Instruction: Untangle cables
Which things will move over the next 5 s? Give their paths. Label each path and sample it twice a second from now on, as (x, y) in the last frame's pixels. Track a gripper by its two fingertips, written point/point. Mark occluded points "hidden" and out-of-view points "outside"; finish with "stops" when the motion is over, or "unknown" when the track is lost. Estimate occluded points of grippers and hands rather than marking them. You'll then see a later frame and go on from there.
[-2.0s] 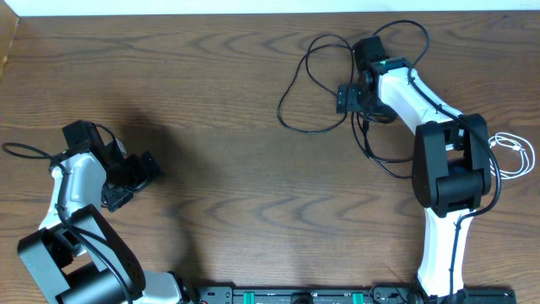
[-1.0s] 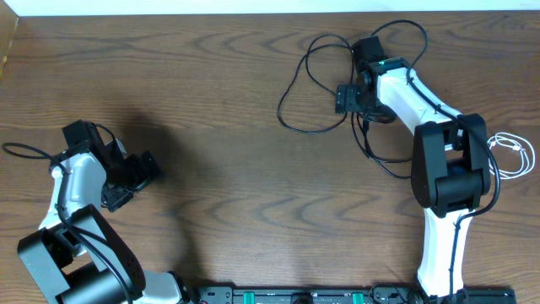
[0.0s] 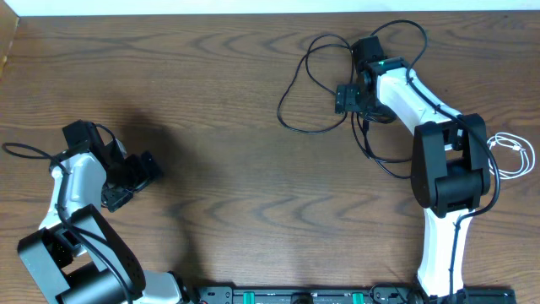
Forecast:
robot's right gripper: (343, 109)/(379, 112) (343, 111)/(379, 114) (349, 85)/(390, 89) (349, 84)/(390, 88) (349, 84)/(390, 88) (349, 83)/(390, 87) (364, 57)/(411, 63) (399, 50)/(455, 57) (404, 126)/(455, 134) (399, 136)/(445, 143) (392, 120)/(436, 118)

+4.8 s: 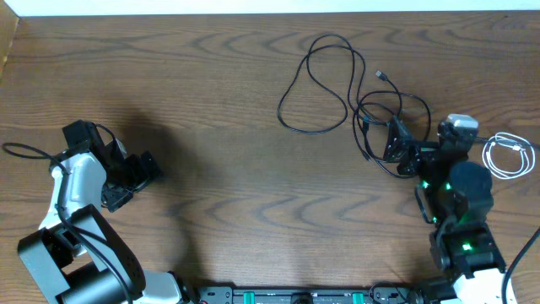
robot's left gripper: (131, 196)/(161, 174) (131, 196)/(161, 174) (131, 196)/(161, 174) (131, 196)/(161, 173) (131, 196)/(161, 174) (131, 196)/(161, 174) (131, 196)/(161, 174) (130, 196)/(161, 173) (109, 170)/(145, 149) (173, 149)/(215, 147) (181, 142)/(221, 142)
robot's right gripper: (392, 119)/(436, 122) (388, 136)/(430, 133) (383, 157)/(423, 154) (379, 175)/(419, 173) (384, 175)/(429, 167) stops

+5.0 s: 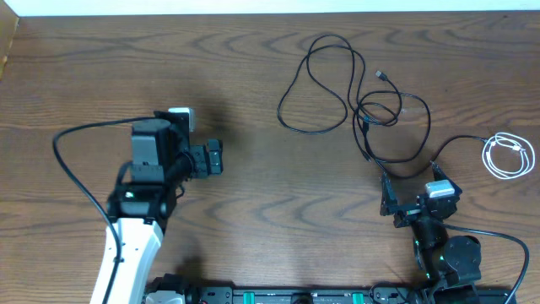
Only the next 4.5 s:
robot's left gripper: (181, 142)/(221, 142) (193, 168)/(229, 170) (193, 193)/(229, 196) (179, 171)/(220, 177) (176, 168)/(218, 175) stops

